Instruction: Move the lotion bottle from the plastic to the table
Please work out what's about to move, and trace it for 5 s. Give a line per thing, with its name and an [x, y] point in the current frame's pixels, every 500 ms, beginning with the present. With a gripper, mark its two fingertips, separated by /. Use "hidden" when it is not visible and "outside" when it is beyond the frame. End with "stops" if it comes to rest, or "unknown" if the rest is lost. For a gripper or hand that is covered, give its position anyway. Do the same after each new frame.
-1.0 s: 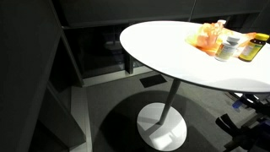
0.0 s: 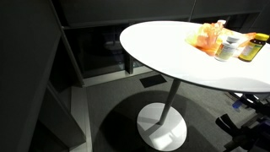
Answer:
white lotion bottle: [216, 33] [216, 33] [216, 33] [216, 33] [216, 33] [216, 33] [216, 33] [216, 33] [216, 33] [219, 30] [228, 19]
black robot gripper: outside outside outside outside outside outside [229, 10]/[241, 9] [223, 17]/[231, 19] [220, 20]/[225, 24] [222, 18]/[227, 21] [230, 9]/[236, 10]

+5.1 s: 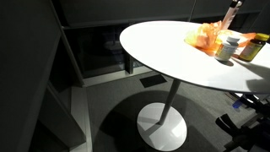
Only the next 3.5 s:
white lotion bottle: [230, 16] [240, 8] [239, 6] [234, 5] [231, 9] [219, 21] [211, 35] [208, 43]
black robot gripper: [232, 6]/[238, 7] outside outside outside outside [224, 7]/[227, 9] [216, 23]/[218, 26] [213, 30]/[215, 33]

